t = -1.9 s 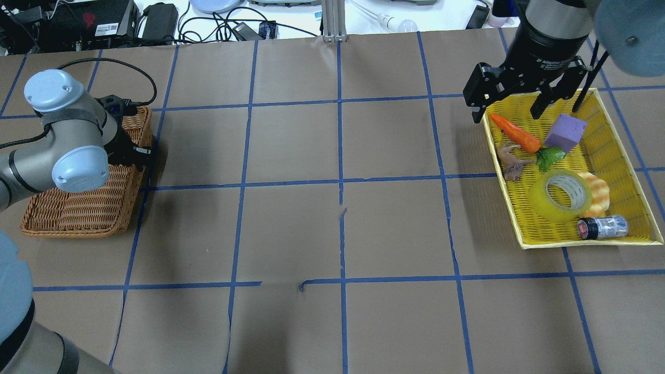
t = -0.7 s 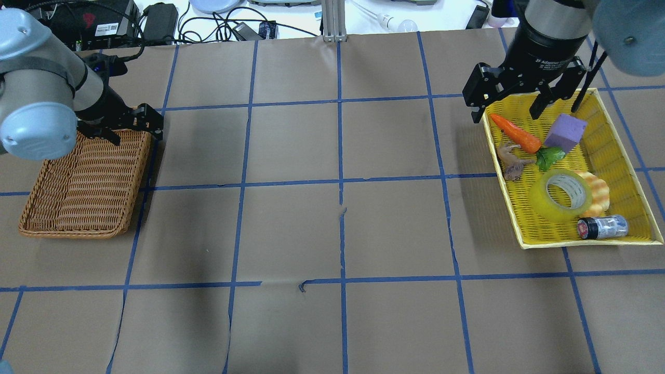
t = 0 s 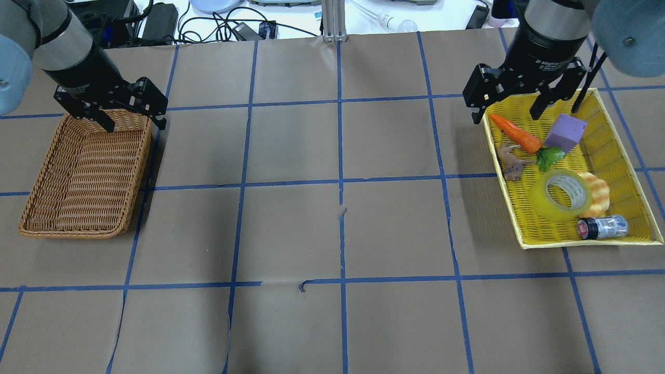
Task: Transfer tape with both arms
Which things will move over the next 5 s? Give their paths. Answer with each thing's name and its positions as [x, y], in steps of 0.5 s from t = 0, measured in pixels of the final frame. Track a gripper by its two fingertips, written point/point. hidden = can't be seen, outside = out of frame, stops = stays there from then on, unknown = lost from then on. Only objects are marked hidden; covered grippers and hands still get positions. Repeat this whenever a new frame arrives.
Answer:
yellow tape roll: [561, 195] [561, 195] [561, 195] [561, 195] [561, 195] [561, 195] [561, 195] [562, 196] [567, 197] [562, 170] [489, 161]
robot's left gripper: [115, 129]/[162, 126] [135, 130]/[184, 130] [138, 132]/[186, 132] [138, 132]/[186, 132] [140, 135]/[188, 134] [140, 136]/[188, 135] stops
robot's right gripper: [477, 119]/[530, 116] [477, 120]/[531, 116] [477, 120]/[531, 116] [483, 116]/[537, 113] [527, 110]/[578, 115] [541, 148]/[585, 159] [527, 176]/[569, 187] [528, 186]/[564, 195] [541, 190]/[551, 192] [545, 163]/[555, 166] [469, 141]/[478, 145]

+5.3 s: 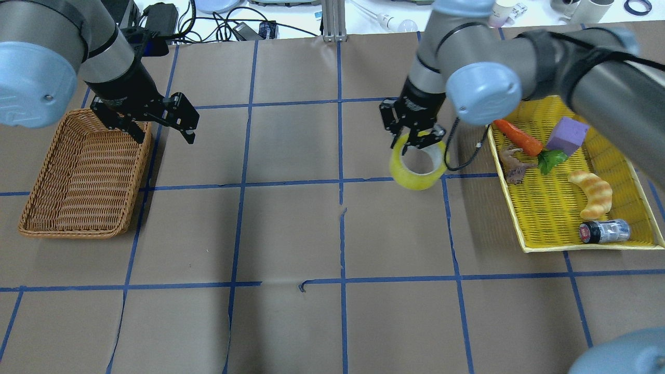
yellow tape roll: [418, 162] [340, 194] [314, 220] [313, 221] [313, 221] [313, 221] [313, 221] [313, 221] [313, 221] [305, 219] [257, 193]
robot's left gripper: [144, 140]/[191, 140] [143, 140]/[190, 140] [144, 140]/[190, 139] [151, 143]/[197, 142] [189, 156]/[233, 154] [247, 178]/[289, 176] [260, 197]/[299, 196] [268, 213]/[305, 213] [273, 224]/[307, 224] [285, 223]/[294, 224] [239, 193]/[248, 194]
robot's right gripper: [395, 147]/[403, 152] [319, 176]/[325, 182] [296, 200]/[303, 207] [296, 172]/[321, 196] [370, 124]/[405, 144] [449, 117]/[497, 126] [467, 124]/[518, 124] [471, 122]/[524, 122] stops

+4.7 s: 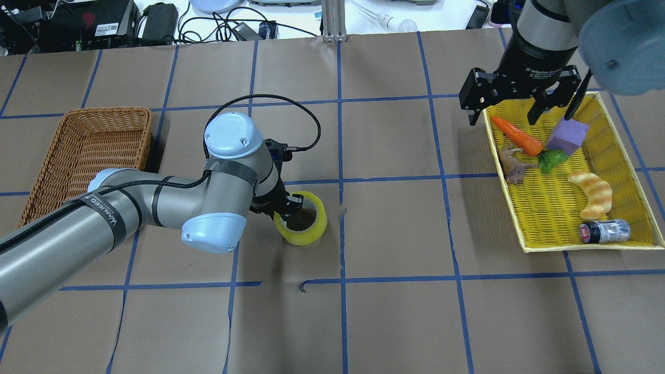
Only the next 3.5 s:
yellow tape roll: [300, 218] [223, 179] [125, 167] [82, 174] [97, 182] [99, 183] stops
robot's left gripper: [275, 216]/[284, 216] [202, 173]/[211, 175] [98, 159]/[107, 161] [48, 164]/[56, 167] [74, 173]/[83, 176] [43, 154]/[76, 165] [69, 126]/[110, 138] [136, 125]/[180, 129]

